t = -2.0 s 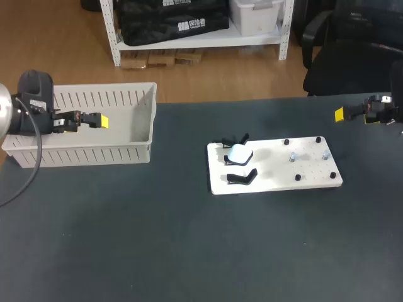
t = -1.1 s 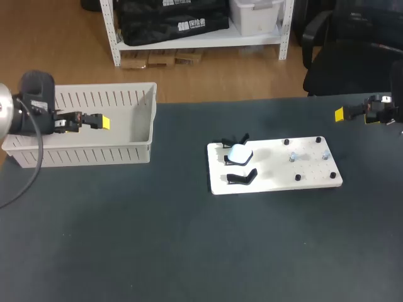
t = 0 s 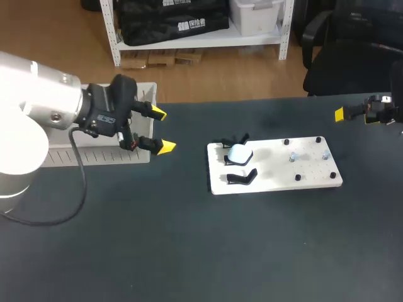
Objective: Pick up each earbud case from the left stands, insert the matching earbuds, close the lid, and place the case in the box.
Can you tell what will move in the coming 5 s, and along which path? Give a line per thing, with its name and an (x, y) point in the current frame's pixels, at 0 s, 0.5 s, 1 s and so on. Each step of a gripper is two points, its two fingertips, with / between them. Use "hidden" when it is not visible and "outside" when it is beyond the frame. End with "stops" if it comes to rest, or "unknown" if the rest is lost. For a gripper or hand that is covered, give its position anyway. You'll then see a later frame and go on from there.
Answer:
light blue earbud case: (240, 154) (240, 154) (240, 154) (240, 154) (240, 154) (240, 154) (240, 154) (240, 154) (241, 155) (239, 151) (229, 126)
robot's left gripper: (162, 116)/(170, 144) (194, 129)/(196, 157) (215, 141)/(216, 167) (225, 146)/(225, 164) (229, 147)/(229, 163) (232, 151)/(233, 163) (236, 151)/(237, 162) (238, 153)/(239, 163) (239, 153)/(240, 161) (239, 149)/(240, 156) (230, 125)/(230, 132)

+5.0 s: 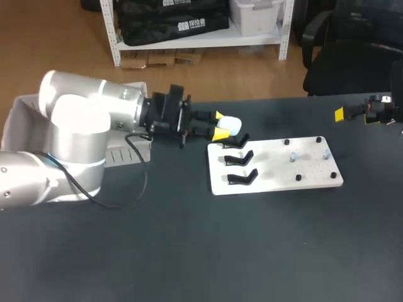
light blue earbud case: (229, 126) (218, 115) (213, 119) (213, 119) (214, 120) (219, 124) (223, 129) (226, 132) stops
robot's left gripper: (230, 125)/(230, 132) (220, 108)/(219, 117) (214, 116)/(214, 125) (213, 116)/(214, 126) (214, 117)/(215, 126) (219, 120)/(219, 129) (224, 128)/(224, 136) (227, 130)/(228, 139) stops
robot's right gripper: (338, 118)/(366, 120) (338, 118)/(366, 120) (338, 118)/(366, 120) (338, 118)/(366, 120) (338, 118)/(366, 120) (328, 122)/(356, 123) (305, 133)/(333, 133) (282, 142)/(311, 140) (257, 141)/(288, 137) (235, 142)/(266, 139) (232, 140)/(263, 136)

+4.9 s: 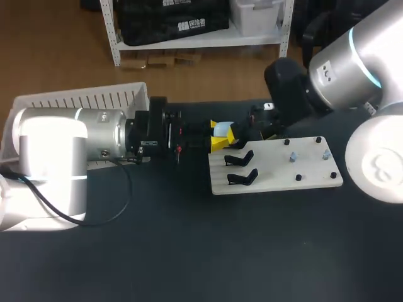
robot's right gripper: (232, 140)/(264, 137) (231, 136)/(263, 133) (244, 113)/(275, 110) (294, 120)/(329, 111) (317, 145)/(348, 134) (326, 153)/(342, 146) (324, 158)/(339, 151) (323, 159)/(337, 152) (324, 158)/(336, 152) (325, 159)/(335, 154) (327, 157)/(333, 154)

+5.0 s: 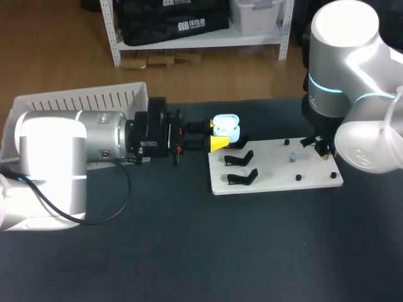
light blue earbud: (328, 154) (321, 139) (301, 128) (265, 122) (249, 118) (246, 117) (243, 118) (238, 118) (230, 119) stops
robot's right gripper: (327, 157)/(333, 154) (326, 146)/(332, 143) (302, 131)/(310, 129) (258, 122)/(266, 119) (247, 121)/(255, 118) (246, 114)/(254, 113) (242, 123)/(250, 123) (238, 121)/(246, 121) (229, 121)/(237, 122) stops

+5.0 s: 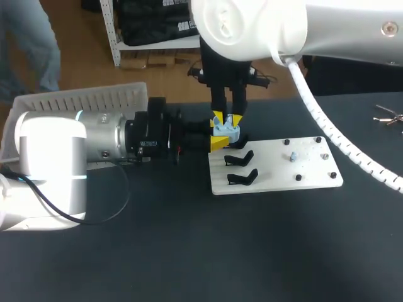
light blue earbud: (229, 120) (229, 121) (230, 122) (232, 124) (232, 125) stops
robot's right gripper: (229, 124)/(236, 125) (228, 124)/(236, 126) (231, 126)/(238, 127) (231, 128)/(239, 129) (222, 127)/(241, 131) (246, 107)/(271, 113) (287, 120)/(314, 125) (292, 139)/(312, 141) (286, 149)/(306, 150) (291, 156)/(306, 157) (293, 158)/(306, 158)

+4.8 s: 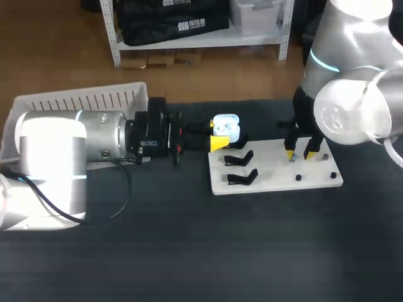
light blue earbud: (293, 156) (294, 156) (295, 157) (297, 152) (299, 132) (284, 113) (250, 113) (241, 112) (234, 113) (228, 115) (226, 118)
robot's right gripper: (293, 157)/(306, 158) (294, 157)/(305, 158) (292, 159)/(302, 160) (294, 158)/(300, 159) (298, 141)/(305, 142) (287, 105)/(294, 105) (246, 117)/(254, 116) (239, 113)/(247, 112) (228, 118)/(235, 115) (226, 118)/(232, 115) (223, 122)/(229, 118)

